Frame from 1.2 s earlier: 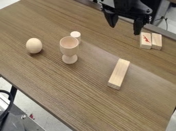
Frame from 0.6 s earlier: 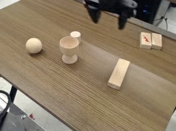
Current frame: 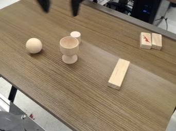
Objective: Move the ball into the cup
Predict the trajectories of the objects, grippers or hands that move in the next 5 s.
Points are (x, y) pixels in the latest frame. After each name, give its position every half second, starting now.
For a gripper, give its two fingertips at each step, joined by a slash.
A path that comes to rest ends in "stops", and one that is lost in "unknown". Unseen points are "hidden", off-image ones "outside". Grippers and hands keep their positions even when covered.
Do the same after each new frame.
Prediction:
wooden ball: (34, 46) (34, 46) (34, 46) (34, 46) (34, 46) (34, 46) (35, 41) (38, 28) (40, 16) (49, 21) (63, 39)
black robot gripper: (46, 12)/(75, 16) (5, 39)/(32, 43) (4, 45)/(28, 47) (15, 46)/(37, 48) (23, 44)/(45, 47) (25, 42)/(46, 45) (26, 40)/(47, 43) (28, 31)/(49, 33) (30, 21)/(52, 23) (39, 27)/(60, 29) (53, 43)/(72, 47)

